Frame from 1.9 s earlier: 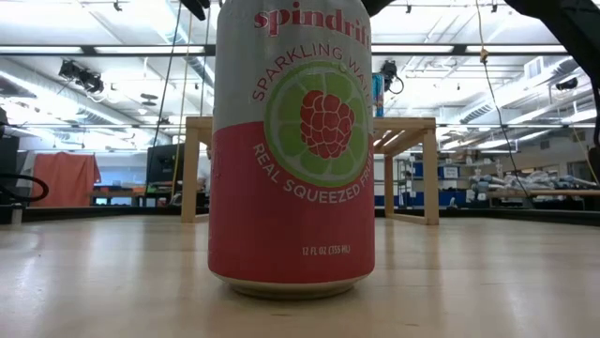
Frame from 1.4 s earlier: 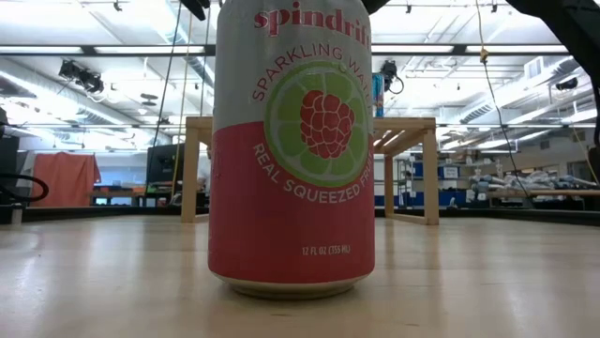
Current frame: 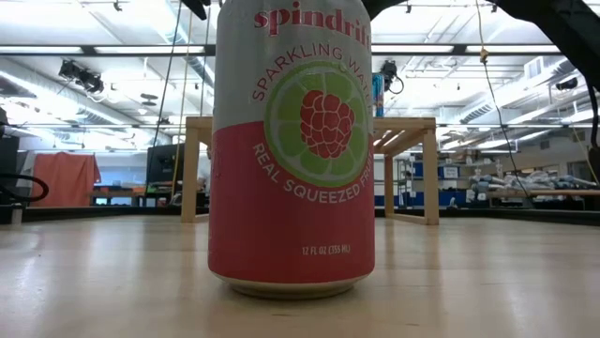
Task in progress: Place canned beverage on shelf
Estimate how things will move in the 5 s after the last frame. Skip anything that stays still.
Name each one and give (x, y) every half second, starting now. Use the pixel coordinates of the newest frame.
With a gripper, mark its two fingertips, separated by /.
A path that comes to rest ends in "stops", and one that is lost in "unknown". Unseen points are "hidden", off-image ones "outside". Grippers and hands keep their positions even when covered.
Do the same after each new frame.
robot's left gripper: (207, 17)/(213, 4) (207, 17)/(213, 4) (207, 17)/(213, 4) (207, 17)/(213, 4) (208, 16)/(212, 4) (206, 17)/(213, 3) (207, 15)/(215, 1) outside outside stops
robot's right gripper: (240, 62)/(261, 68) (237, 61)/(260, 68) (237, 56)/(262, 63) (252, 9)/(276, 13) outside outside outside outside outside outside/(351, 32) (340, 24)/(346, 65)

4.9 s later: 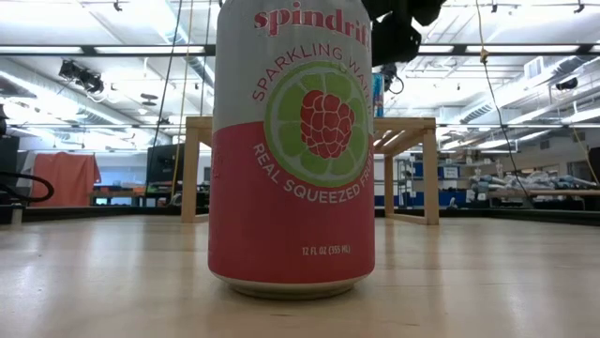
slim blue can: hidden hidden hidden hidden hidden hidden (371, 63) (382, 73) (408, 50) (391, 69) (383, 83)
robot's right gripper: (342, 26)/(348, 66) (329, 52)/(337, 86) (310, 100)/(321, 119) (312, 105)/(319, 117) (314, 74)/(323, 92) (331, 23)/(341, 42) (353, 21)/(365, 32) (368, 46)/(380, 52) (395, 27)/(407, 34) (384, 40)/(396, 49) (374, 59)/(387, 66)

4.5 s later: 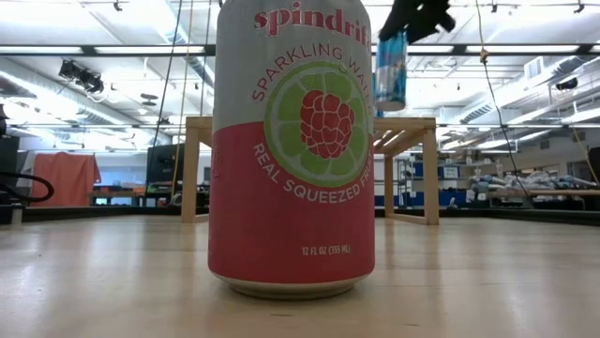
slim blue can: (391, 69) (383, 83) stops
robot's right gripper: (384, 40)/(396, 49) (374, 59)/(387, 66) (372, 57)/(386, 67) (370, 54)/(383, 63) (368, 13)/(379, 28) outside outside outside outside outside outside

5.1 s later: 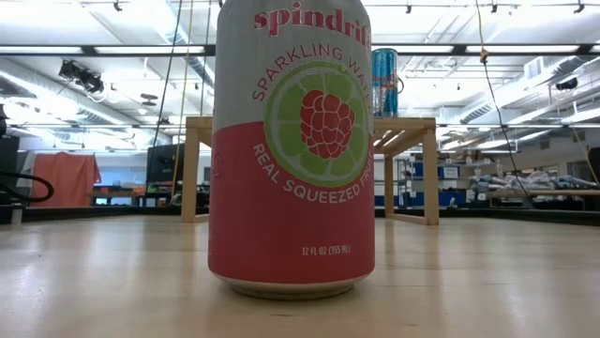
tall silver-white can: hidden hidden hidden hidden hidden hidden hidden hidden (438, 53) (417, 54) (382, 55)
robot's right gripper: outside outside outside outside outside outside outside outside outside/(511, 23) (403, 0)/(403, 24) (366, 13)/(368, 31)

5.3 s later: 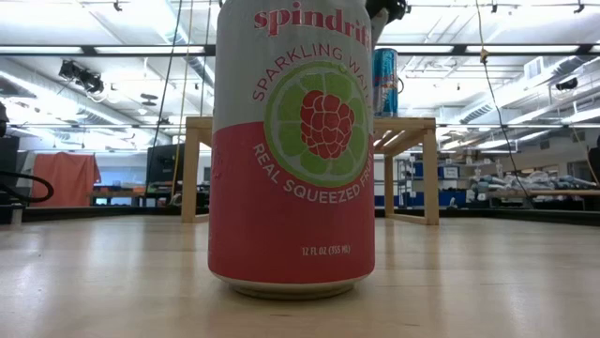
robot's right gripper: (367, 19)/(367, 34) (362, 24)/(362, 35) (361, 41)/(361, 52) (352, 29)/(354, 41) (351, 45)/(352, 56) (352, 44)/(353, 54) (358, 45)/(360, 56) (357, 44)/(358, 56) (353, 51)/(354, 62) (352, 51)/(353, 63) (344, 49)/(346, 61)

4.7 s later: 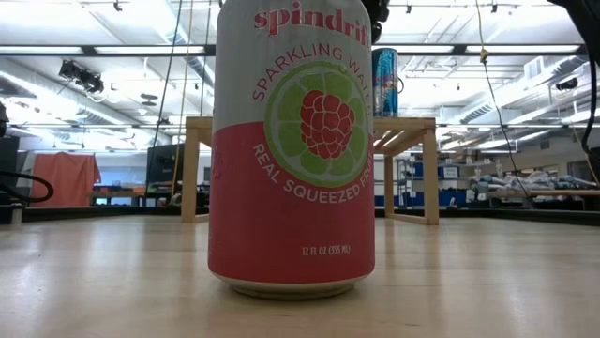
robot's left gripper: outside outside outside outside outside outside (214, 1)/outside outside (188, 25)/outside (198, 43)/(198, 11) (200, 30)/outside
robot's right gripper: (352, 50)/(353, 63) (346, 51)/(349, 63) (355, 30)/(356, 44) outside outside outside outside outside outside outside outside

